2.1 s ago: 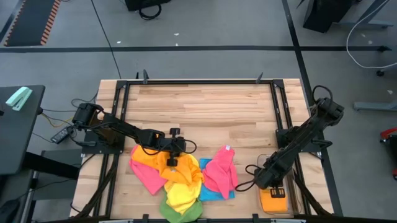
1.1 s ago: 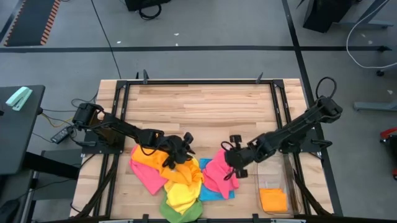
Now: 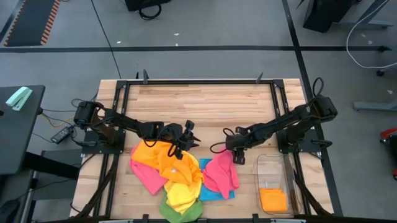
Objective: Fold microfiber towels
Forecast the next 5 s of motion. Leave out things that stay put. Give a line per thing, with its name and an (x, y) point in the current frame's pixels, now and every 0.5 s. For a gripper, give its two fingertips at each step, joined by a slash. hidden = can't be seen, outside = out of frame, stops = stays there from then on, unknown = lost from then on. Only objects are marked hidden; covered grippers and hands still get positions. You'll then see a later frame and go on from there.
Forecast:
pink microfiber towel: (221, 173) (221, 173) (222, 172) (226, 140) (229, 108) (226, 101) (225, 125) (224, 132) (222, 133) (219, 132) (217, 131)
robot's left gripper: (201, 141)/(199, 145) (201, 141)/(199, 145) (201, 138)/(199, 142) (201, 138)/(199, 142) (203, 133)/(202, 137) (203, 117)/(204, 122) (203, 125)/(203, 130) (205, 128)/(205, 133) stops
robot's right gripper: (232, 153)/(233, 146) (234, 153)/(234, 150) (236, 144)/(236, 143) (231, 128)/(231, 128) (240, 80)/(240, 80) (232, 98)/(232, 98) (220, 145)/(220, 144) (224, 157)/(223, 151) (224, 126)/(225, 119) (212, 128)/(213, 121) (207, 125)/(207, 118)

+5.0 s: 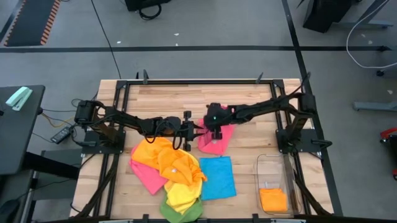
robot's left gripper: (204, 129)/(204, 133) (204, 129)/(204, 133) (204, 129)/(204, 133) (204, 129)/(204, 133) (204, 129)/(204, 133) (205, 133)/(205, 137) (218, 140)/(218, 144) (222, 139)/(221, 147) (221, 142)/(221, 148) (219, 150)/(219, 153) (206, 161)/(206, 162)
robot's right gripper: (207, 125)/(207, 118) (208, 127)/(208, 121) (207, 125)/(208, 122) (210, 122)/(210, 121) (229, 127)/(229, 125) (238, 135)/(238, 133) (236, 135)/(236, 134) (232, 137)/(232, 135) stops

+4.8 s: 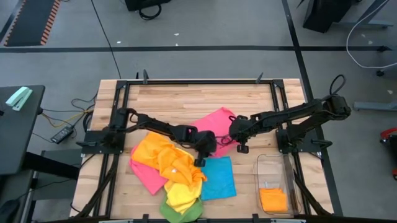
pink microfiber towel: (215, 132) (211, 135) (208, 138) (208, 138) (209, 138) (213, 133) (215, 129) stops
robot's left gripper: (211, 155)/(211, 157) (204, 164)/(204, 165) (201, 163)/(200, 166) (205, 159)/(202, 167) (202, 152)/(199, 158) (200, 149)/(198, 154) (204, 144)/(203, 148) (201, 139)/(201, 143) stops
robot's right gripper: (233, 139)/(233, 138) (233, 138)/(233, 136) (223, 135)/(223, 133) (221, 137)/(221, 132) (222, 138)/(223, 133) (231, 118)/(233, 114) (223, 122)/(224, 117) (223, 118)/(225, 114) (224, 122)/(225, 117) (225, 120)/(226, 118) (225, 114)/(225, 113)

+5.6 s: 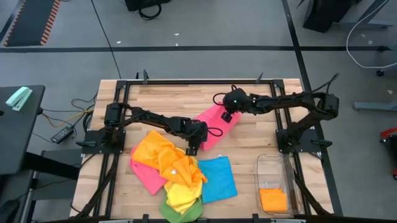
robot's left gripper: (199, 141)/(199, 144) (199, 141)/(199, 144) (199, 141)/(199, 144) (198, 141)/(198, 145) (197, 142)/(197, 145) (197, 142)/(197, 144) (199, 143)/(199, 146) (201, 148)/(201, 151) (199, 147)/(198, 150) (197, 140)/(194, 145) (195, 135)/(192, 140)
robot's right gripper: (223, 105)/(224, 103) (222, 105)/(223, 103) (222, 105)/(225, 100) (225, 111)/(228, 105) (232, 115)/(235, 110) (234, 115)/(235, 114) (236, 113)/(237, 112) (227, 109)/(229, 105) (217, 127)/(218, 123) (216, 131)/(217, 126) (216, 131)/(217, 126)

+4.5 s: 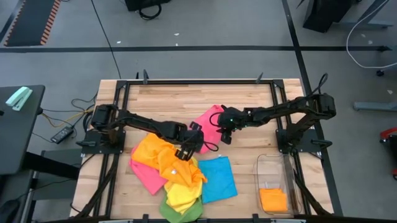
robot's left gripper: (197, 140)/(194, 145) (195, 135)/(192, 140) (193, 134)/(192, 134) (192, 126)/(192, 126) (187, 122)/(186, 123) (183, 127)/(182, 127) (183, 128)/(181, 131) (190, 127)/(189, 132) (194, 133)/(193, 136) stops
robot's right gripper: (216, 131)/(217, 126) (216, 131)/(217, 126) (216, 131)/(217, 126) (216, 131)/(217, 126) (216, 131)/(217, 126) (216, 131)/(217, 126) (216, 131)/(217, 127) (216, 129)/(217, 124) (218, 115)/(220, 110) (219, 108)/(221, 104) (218, 110)/(220, 107)

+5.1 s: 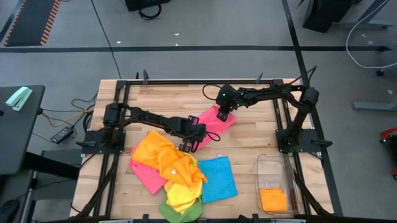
pink microfiber towel: (212, 125) (212, 125) (212, 125) (212, 123) (212, 123) (212, 123) (209, 124) (207, 124) (208, 120) (210, 117) (211, 115)
robot's left gripper: (193, 134)/(192, 137) (193, 135)/(192, 137) (193, 135)/(192, 137) (194, 135)/(193, 137) (194, 135)/(193, 137) (193, 135)/(193, 137) (191, 133)/(190, 137) (189, 133)/(188, 136) (191, 134)/(190, 137) (193, 128)/(191, 132) (185, 128)/(184, 130)
robot's right gripper: (218, 111)/(220, 108) (218, 111)/(219, 110) (219, 108)/(220, 107) (219, 103)/(219, 102) (217, 101)/(218, 99) (217, 102)/(220, 97) (217, 110)/(219, 104) (213, 130)/(214, 123) (223, 116)/(226, 109) (213, 121)/(214, 114) (205, 131)/(206, 123)

